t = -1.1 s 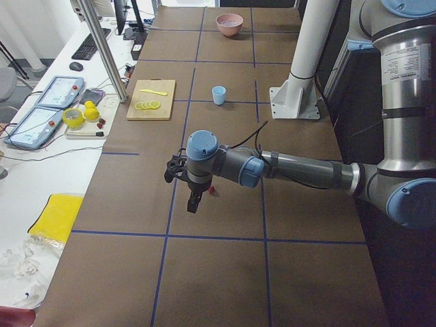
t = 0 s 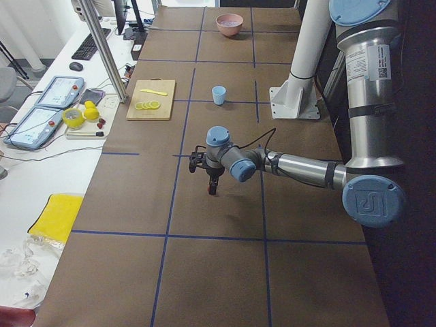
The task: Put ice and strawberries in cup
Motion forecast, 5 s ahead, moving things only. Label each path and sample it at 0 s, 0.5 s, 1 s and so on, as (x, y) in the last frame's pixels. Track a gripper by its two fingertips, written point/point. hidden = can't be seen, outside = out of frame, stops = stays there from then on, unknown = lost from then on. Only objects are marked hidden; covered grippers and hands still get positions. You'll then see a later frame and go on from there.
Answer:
small red strawberry: (211, 190) hidden hidden hidden hidden hidden hidden hidden hidden (217, 85) hidden
black robot gripper: (212, 195)/(213, 188) (211, 196)/(212, 189) (210, 197)/(211, 190) (210, 196)/(212, 190) (212, 193)/(214, 188) (215, 190)/(216, 186) (215, 178)/(216, 175) (213, 153)/(214, 150) (211, 129)/(211, 126) (215, 100)/(215, 98) (219, 87)/(219, 84)

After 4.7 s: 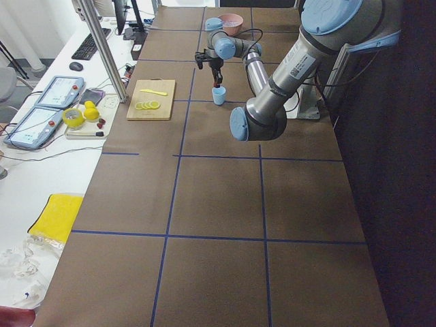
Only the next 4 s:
black robot gripper: (217, 87)/(217, 85) (220, 87)/(220, 84) (223, 87)/(223, 84) (212, 109)/(212, 105) (201, 153)/(202, 147) (190, 197)/(192, 190) (182, 236)/(185, 227) (189, 244)/(192, 235) (191, 246)/(193, 237)

